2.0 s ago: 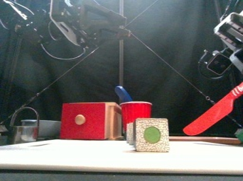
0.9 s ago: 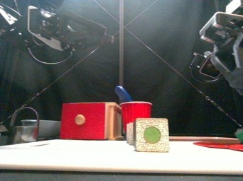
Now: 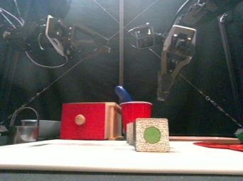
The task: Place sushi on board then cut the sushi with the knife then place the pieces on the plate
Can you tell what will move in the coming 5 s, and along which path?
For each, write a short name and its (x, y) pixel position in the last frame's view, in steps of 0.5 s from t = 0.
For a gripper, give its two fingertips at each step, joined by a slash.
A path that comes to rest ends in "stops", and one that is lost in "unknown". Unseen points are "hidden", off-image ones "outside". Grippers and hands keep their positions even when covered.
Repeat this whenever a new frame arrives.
sushi piece with red centre: (136, 133) (136, 133) (136, 133) (144, 126) (164, 118) (178, 123) (173, 130) (173, 133) stops
robot's left gripper: (100, 47)/(97, 39) (88, 55)/(86, 50) (77, 60)/(76, 54) (76, 61)/(75, 55) (76, 61)/(74, 55) (76, 60)/(74, 54) (77, 55)/(73, 50) (76, 56)/(71, 51) (76, 58)/(73, 53) (79, 56)/(77, 50) (78, 58)/(78, 52)
robot's right gripper: (159, 82)/(157, 93) (138, 102)/(136, 108) (134, 110)/(134, 115) (135, 119)/(136, 122) (181, 103)/(183, 108) (174, 115)/(185, 118) (167, 122)/(178, 125) (162, 121)/(181, 125) (161, 89)/(176, 98) (142, 89)/(144, 100) (136, 109)/(136, 116)

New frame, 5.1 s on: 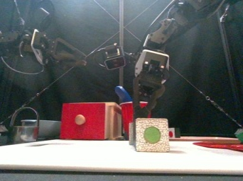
sushi piece with green centre: (140, 133) (166, 125) (193, 117) (189, 125) (188, 133) stops
robot's left gripper: (78, 58)/(78, 52) (76, 59)/(75, 53) (73, 58)/(71, 52) (71, 59)/(69, 53) (71, 58)/(69, 52) (71, 54)/(68, 47) (71, 54)/(68, 48) (70, 56)/(69, 49) (71, 55)/(70, 48) (73, 55)/(73, 47) (73, 55)/(73, 48)
robot's right gripper: (136, 112)/(136, 119) (137, 118)/(137, 121) (183, 107)/(188, 111) (182, 119)/(190, 120) (177, 126)/(192, 128) (169, 108)/(184, 112) (142, 86)/(148, 96) (132, 99)/(134, 107) (147, 100)/(144, 108) (146, 106)/(143, 113) (146, 120)/(144, 125)

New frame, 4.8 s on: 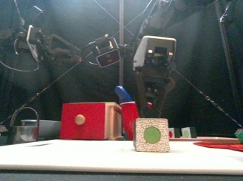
sushi piece with red centre: (146, 134) hidden (186, 111) (203, 116) (206, 123) (204, 129) (203, 133) stops
sushi piece with green centre: (152, 135) (152, 135) (152, 135) (152, 135) (152, 135) (152, 135) (152, 135) (152, 135) (158, 132) (174, 124) (189, 121)
robot's left gripper: (73, 55)/(73, 47) (73, 56)/(73, 48) (73, 57)/(72, 49) (72, 58)/(71, 50) (71, 59)/(70, 52) (70, 59)/(69, 52) (72, 56)/(71, 48) (72, 56)/(73, 47) (72, 56)/(73, 48) (72, 56)/(73, 48) (70, 60)/(70, 53)
robot's right gripper: (145, 113)/(143, 119) (147, 121)/(145, 125) (166, 104)/(169, 109) (205, 112)/(215, 114) (196, 128)/(208, 129) (191, 114)/(207, 116) (145, 69)/(151, 84) (139, 72)/(142, 95) (146, 101)/(146, 116) (154, 113)/(154, 119) (202, 111)/(209, 112)

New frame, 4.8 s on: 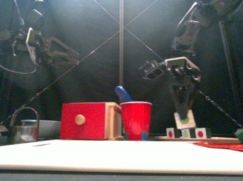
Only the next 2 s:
sushi piece with green centre: (185, 119) (196, 124) (208, 129) (219, 133) (219, 133)
robot's right gripper: (180, 109)/(184, 112) (221, 115)/(231, 115) (212, 124)/(223, 125) (211, 127)/(227, 129) (198, 96)/(209, 102)

